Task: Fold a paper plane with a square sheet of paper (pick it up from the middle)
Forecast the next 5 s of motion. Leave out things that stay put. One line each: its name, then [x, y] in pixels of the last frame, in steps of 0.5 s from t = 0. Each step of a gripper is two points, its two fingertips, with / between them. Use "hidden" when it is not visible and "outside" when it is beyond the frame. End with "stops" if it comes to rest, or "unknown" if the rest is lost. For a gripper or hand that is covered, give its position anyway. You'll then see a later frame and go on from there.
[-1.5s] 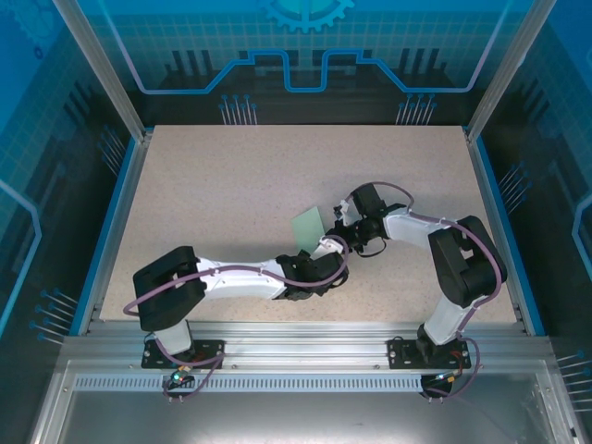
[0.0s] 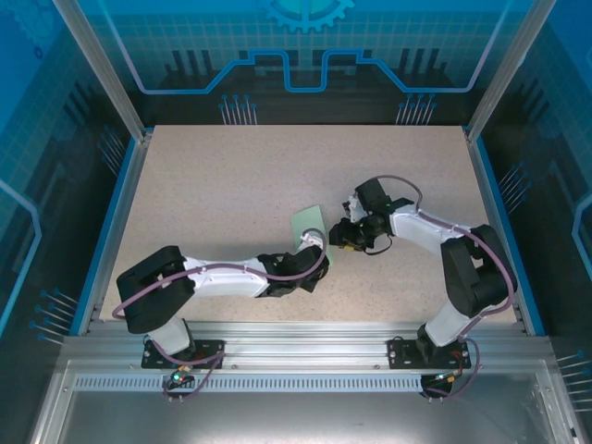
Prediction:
robot's left gripper: [308, 266]/[309, 266] [310, 267]/[311, 268] [303, 261]/[311, 264] [300, 251]/[303, 251] [297, 258]/[299, 257] [296, 257]/[298, 257] [296, 257]/[298, 257] [296, 257]/[299, 257] [296, 257]/[299, 257] [299, 261]/[316, 269] [310, 263]/[326, 278]
robot's right gripper: [330, 244]/[339, 246] [324, 226]/[331, 227] [321, 233]/[328, 234] [326, 249]/[335, 250] [324, 249]/[334, 252] [321, 249]/[332, 252] [317, 249]/[326, 252] [315, 248]/[324, 251] [315, 237]/[321, 239] stops

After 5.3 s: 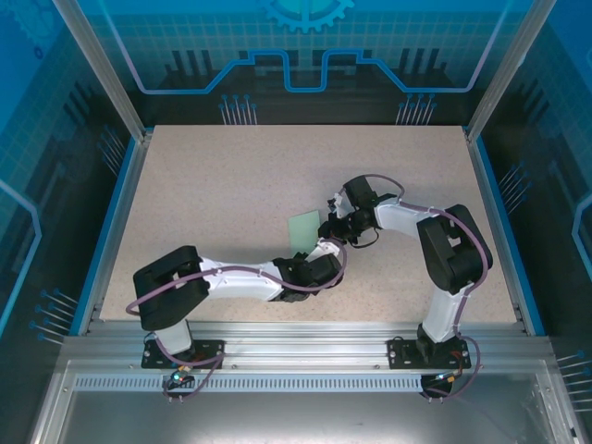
robot's left gripper: [309, 261]/[316, 267] [310, 261]/[311, 261] [306, 260]/[306, 261] [306, 259]/[306, 259] [300, 253]/[300, 253] [295, 255]/[295, 255] stops
robot's right gripper: [318, 241]/[319, 242] [318, 243]/[320, 244] [317, 241]/[325, 243] [307, 226]/[310, 226] [311, 236]/[313, 236] stops

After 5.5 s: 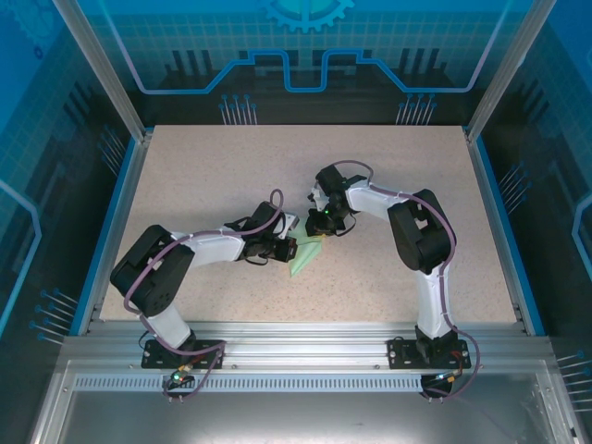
robot's right gripper: [309, 236]/[313, 236] [309, 236]/[313, 236] [313, 240]/[315, 240] [297, 254]/[298, 254] [301, 261]/[303, 261] [297, 264]/[299, 265] [293, 267]/[294, 268] [289, 270]/[291, 270] [288, 272]/[289, 272] [295, 261]/[296, 262] [303, 256]/[304, 257]

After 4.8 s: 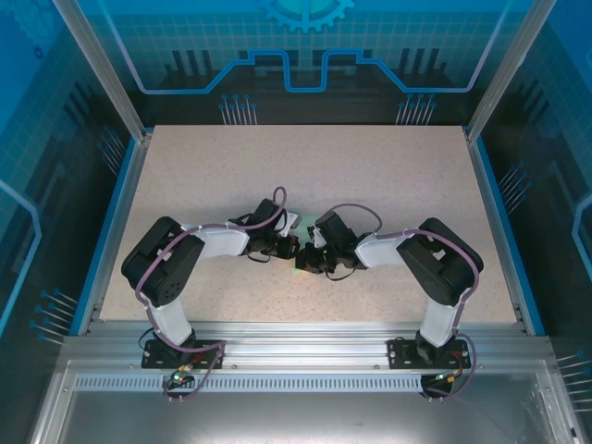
robot's left gripper: [296, 251]/[297, 251] [297, 251]/[297, 251] [297, 251]/[297, 251] [298, 251]/[298, 251] [298, 251]/[298, 252] [298, 252]/[299, 252] [298, 252]/[299, 252] [302, 257]/[303, 258] [291, 248]/[304, 251] [309, 254]/[312, 255] [302, 256]/[303, 256]
robot's right gripper: [296, 266]/[298, 266] [308, 244]/[309, 245] [310, 249]/[311, 249] [313, 246]/[315, 247] [318, 239]/[321, 240] [320, 241]/[322, 242] [321, 239]/[323, 240] [328, 236]/[332, 237] [332, 248]/[340, 251] [327, 249]/[336, 252] [321, 246]/[330, 251]

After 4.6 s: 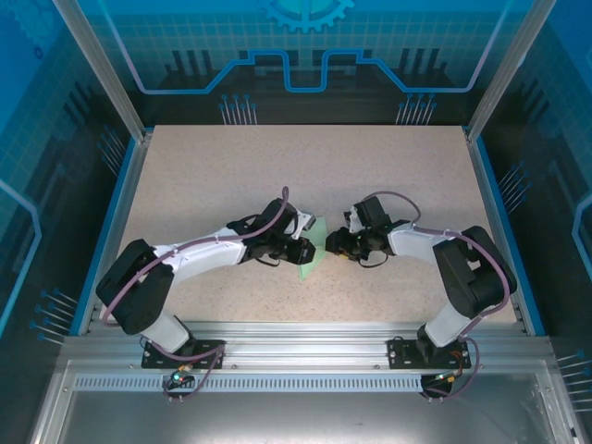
robot's left gripper: [310, 254]/[313, 256] [301, 255]/[303, 256] [301, 257]/[303, 257] [295, 257]/[306, 259] [293, 264]/[307, 268] [297, 272]/[312, 279] [297, 275]/[307, 280] [296, 274]/[309, 281] [298, 275]/[307, 280] [294, 270]/[308, 277] [294, 271]/[307, 278]
robot's right gripper: [326, 249]/[335, 252] [320, 246]/[330, 250] [312, 246]/[321, 250] [316, 250]/[318, 251] [319, 257]/[320, 258] [317, 257]/[318, 258] stops

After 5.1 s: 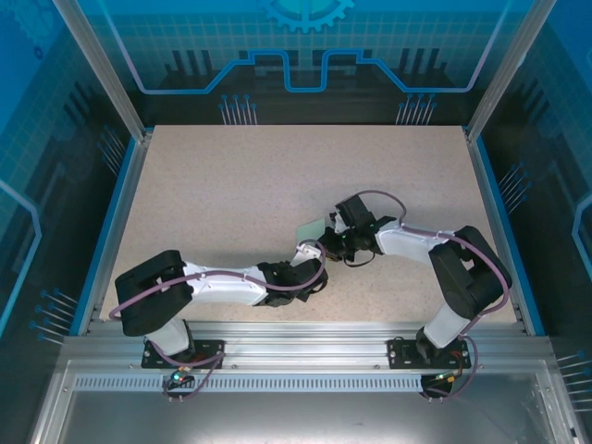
robot's left gripper: [295, 271]/[306, 278] [299, 276]/[304, 279] [299, 275]/[302, 277] [294, 267]/[307, 274] [302, 269]/[312, 274] [301, 270]/[306, 273] [303, 273]/[303, 273] [301, 273]/[302, 274] [301, 274]/[301, 274] [298, 275]/[301, 275] [293, 274]/[294, 275]
robot's right gripper: [315, 253]/[317, 254] [313, 250]/[316, 251] [316, 244]/[320, 246] [317, 246]/[318, 246] [315, 245]/[316, 246] [315, 244]/[317, 245] [313, 244]/[320, 246] [320, 237]/[329, 240] [311, 251]/[313, 252] [306, 249]/[309, 250] [302, 249]/[305, 250]

